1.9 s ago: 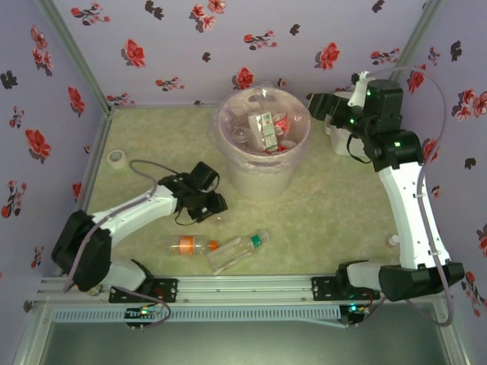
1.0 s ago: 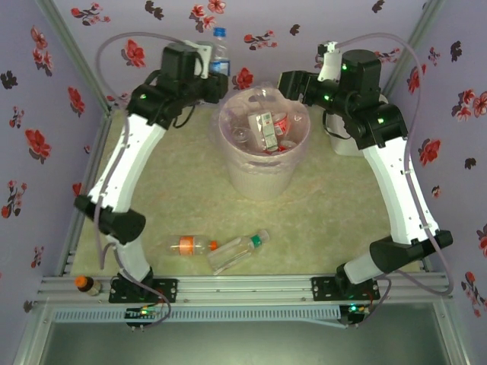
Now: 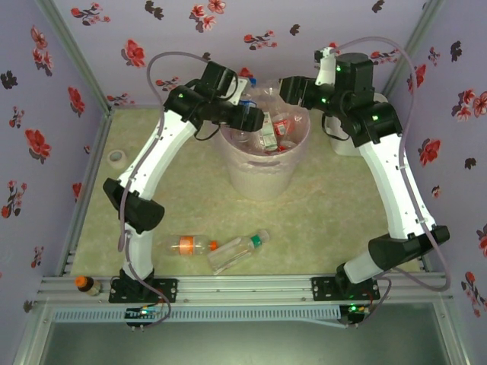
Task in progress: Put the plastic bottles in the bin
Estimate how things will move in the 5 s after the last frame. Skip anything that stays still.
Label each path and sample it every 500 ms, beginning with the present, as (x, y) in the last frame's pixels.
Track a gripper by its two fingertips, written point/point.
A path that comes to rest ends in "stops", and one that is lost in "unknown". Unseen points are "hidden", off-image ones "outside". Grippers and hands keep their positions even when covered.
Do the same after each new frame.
clear bottle with blue cap and label: (246, 109) (247, 117) (249, 123) (249, 124) (244, 122) stops
clear bottle with green neck band: (237, 252) (237, 252) (237, 252) (237, 252) (237, 252) (237, 252) (237, 252) (237, 252) (237, 252) (239, 239) (250, 195)
robot's left gripper: (233, 116)/(258, 121) (223, 93)/(239, 95) (241, 117)/(247, 118) (244, 117)/(248, 118) (229, 107)/(248, 111) (199, 122)/(223, 127) (178, 184)/(202, 189) (217, 218)/(239, 236) (228, 236)/(244, 257) (235, 235)/(243, 246) (245, 198)/(255, 210)
robot's right gripper: (283, 85)/(303, 86) (288, 89)/(308, 91) (287, 94)/(306, 97) (286, 100)/(304, 103) (295, 74)/(310, 76) (278, 63)/(289, 64) (276, 78)/(290, 78) (292, 84)/(319, 87) (321, 121)/(349, 126) (330, 129)/(358, 135) (330, 122)/(358, 128)

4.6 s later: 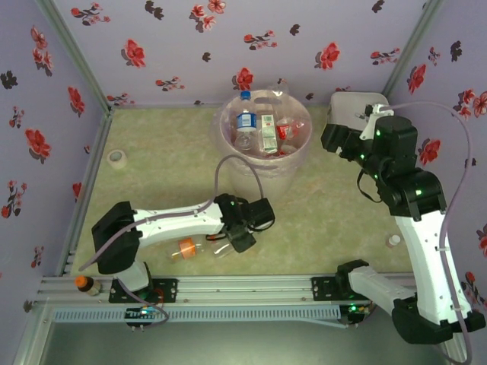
clear bottle with green neck band: (239, 236) (253, 185) (267, 133) (273, 121) (275, 128) stops
clear bottle with orange cap and label: (190, 246) (190, 246) (190, 246) (190, 246) (190, 246) (190, 246) (191, 248) (194, 251) (194, 220) (204, 127) (254, 106)
robot's left gripper: (237, 231)/(244, 242) (248, 182)/(258, 194) (259, 94)/(274, 95) (261, 115)/(289, 119) (199, 105)/(226, 108) (173, 196)/(202, 205) (183, 233)/(210, 242) (181, 248)/(204, 254) (189, 229)/(203, 232) (194, 120)/(208, 120) (248, 109)/(260, 110)
robot's right gripper: (330, 128)/(359, 135) (331, 120)/(358, 127) (328, 119)/(354, 125) (318, 109)/(341, 116) (280, 105)/(296, 107) (273, 108)/(289, 109) (308, 101)/(332, 105) (305, 106)/(328, 110) (310, 108)/(330, 112) (308, 109)/(325, 112) (316, 114)/(334, 118)

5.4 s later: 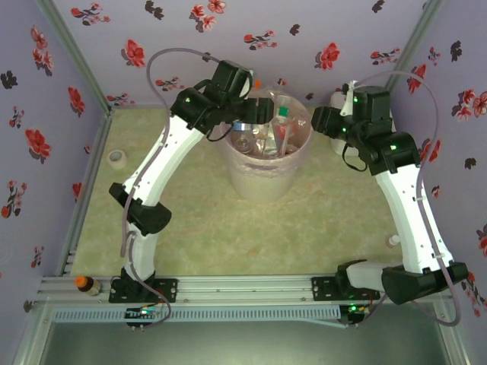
clear bottle with orange cap and label: (254, 112) (253, 115) (253, 118) stops
robot's left gripper: (241, 109)/(267, 110) (241, 97)/(257, 100) (250, 116)/(257, 118) (244, 119)/(257, 122) (231, 106)/(247, 109) (220, 115)/(237, 118) (151, 119)/(184, 117) (128, 157)/(158, 153) (133, 170)/(160, 168) (128, 175)/(155, 171) (128, 172)/(155, 169)
robot's right gripper: (318, 115)/(335, 118) (322, 118)/(340, 122) (310, 127)/(324, 131) (307, 104)/(318, 108) (281, 97)/(294, 99) (281, 92)/(297, 95) (324, 104)/(347, 111) (332, 157)/(359, 165) (327, 163)/(353, 169) (329, 169)/(355, 174) (334, 168)/(360, 175)

